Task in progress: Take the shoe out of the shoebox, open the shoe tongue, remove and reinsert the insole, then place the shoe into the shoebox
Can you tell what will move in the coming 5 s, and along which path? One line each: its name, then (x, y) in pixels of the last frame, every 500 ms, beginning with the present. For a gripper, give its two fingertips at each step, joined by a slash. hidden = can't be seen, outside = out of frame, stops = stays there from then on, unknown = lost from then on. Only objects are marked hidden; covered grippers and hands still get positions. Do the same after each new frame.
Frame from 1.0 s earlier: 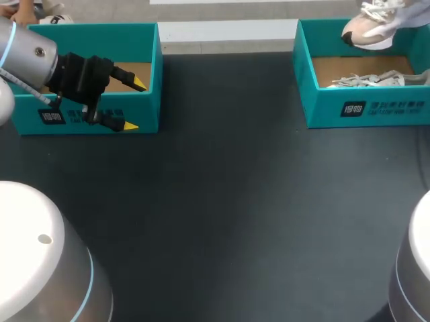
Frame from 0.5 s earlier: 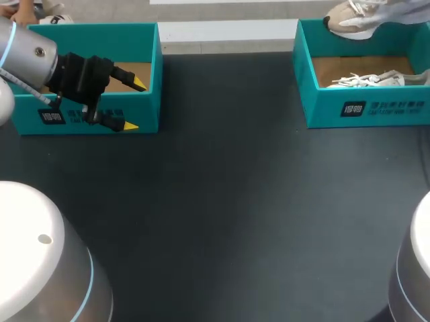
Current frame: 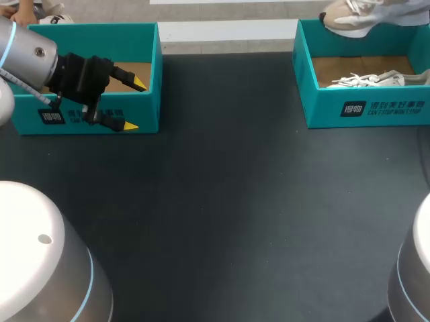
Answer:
beige and white sneaker: (376, 11) (374, 22) (372, 32) (370, 43) (366, 52) (365, 58) stops
robot's right gripper: outside outside (427, 26)/outside (421, 37)/(424, 36) (414, 46)/(418, 45) (411, 55)/(415, 54) (411, 57)/(415, 56) (406, 53)/(420, 50) (400, 39)/(424, 34) (388, 21)/(421, 18) (393, 20)/(427, 16)

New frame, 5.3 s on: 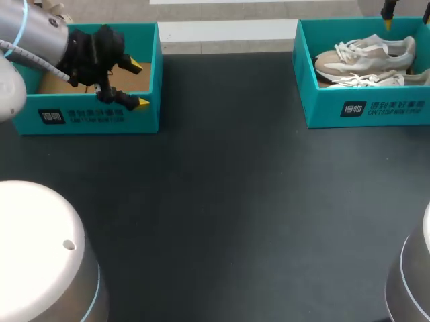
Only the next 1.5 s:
robot's left gripper: (140, 76)/(146, 107) (119, 73)/(139, 94) (112, 81)/(143, 89) (88, 79)/(125, 76)
robot's right gripper: (388, 31)/(422, 26) (379, 47)/(415, 44) (382, 52)/(418, 49) (376, 71)/(413, 71)

